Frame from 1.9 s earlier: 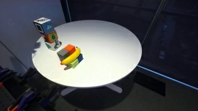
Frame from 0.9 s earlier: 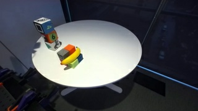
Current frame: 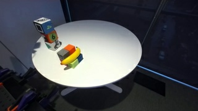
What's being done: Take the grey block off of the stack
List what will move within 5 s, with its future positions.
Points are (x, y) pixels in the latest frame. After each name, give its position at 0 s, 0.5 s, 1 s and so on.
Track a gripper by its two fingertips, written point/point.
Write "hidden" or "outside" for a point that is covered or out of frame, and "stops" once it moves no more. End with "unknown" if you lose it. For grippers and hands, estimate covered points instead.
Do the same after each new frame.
gripper: outside outside outside outside (36, 9)/(29, 6) (50, 19)/(43, 15) (56, 32)/(49, 28) (61, 37)/(53, 33) (61, 37)/(54, 33) (60, 39)/(53, 35) (62, 46)/(54, 41)

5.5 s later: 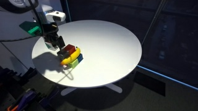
grey block: (63, 55) (63, 55) (63, 55) (63, 55) (63, 55) (64, 55) (64, 55) (62, 53) (59, 52) (57, 52) (57, 53)
gripper: (63, 52)/(55, 47) (64, 54)/(57, 49) (65, 56)/(58, 51) (66, 56)/(58, 51) (68, 56)/(60, 51) (67, 56)/(62, 54) (65, 56)/(60, 53) (63, 52)/(58, 49) (59, 52)/(54, 50) (57, 52)/(53, 50) (59, 54)/(55, 51)

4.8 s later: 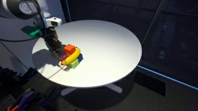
gripper: (58, 53)/(54, 51) (59, 54)/(55, 52) (59, 56)/(55, 53) (60, 57)/(54, 53) (60, 56)/(54, 52) (61, 53)/(54, 48) (58, 50)/(51, 46) (53, 49)/(46, 44) (48, 43)/(41, 38) (44, 34)/(37, 29) (37, 28)/(31, 23)

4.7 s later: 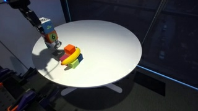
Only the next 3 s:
gripper: (42, 32)/(36, 27) (35, 26)/(29, 21) (26, 18)/(23, 13) (20, 9)/(16, 6) (18, 6)/(13, 4) (18, 6)/(10, 3) (18, 6)/(10, 3)

